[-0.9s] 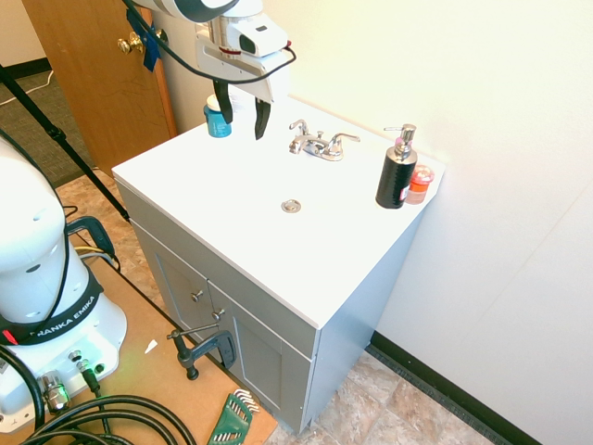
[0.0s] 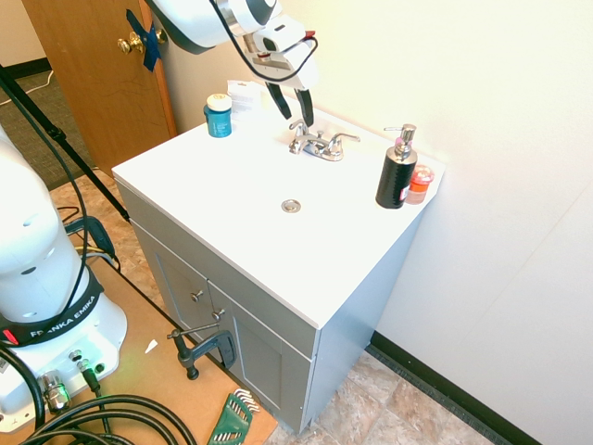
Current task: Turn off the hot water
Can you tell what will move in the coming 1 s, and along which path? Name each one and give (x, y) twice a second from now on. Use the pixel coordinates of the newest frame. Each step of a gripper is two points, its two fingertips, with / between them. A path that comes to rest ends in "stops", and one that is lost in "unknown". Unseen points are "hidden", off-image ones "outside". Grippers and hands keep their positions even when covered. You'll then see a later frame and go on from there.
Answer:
robot gripper with black fingers: (288, 119)/(309, 126) (296, 130)/(316, 137) (290, 127)/(309, 134)

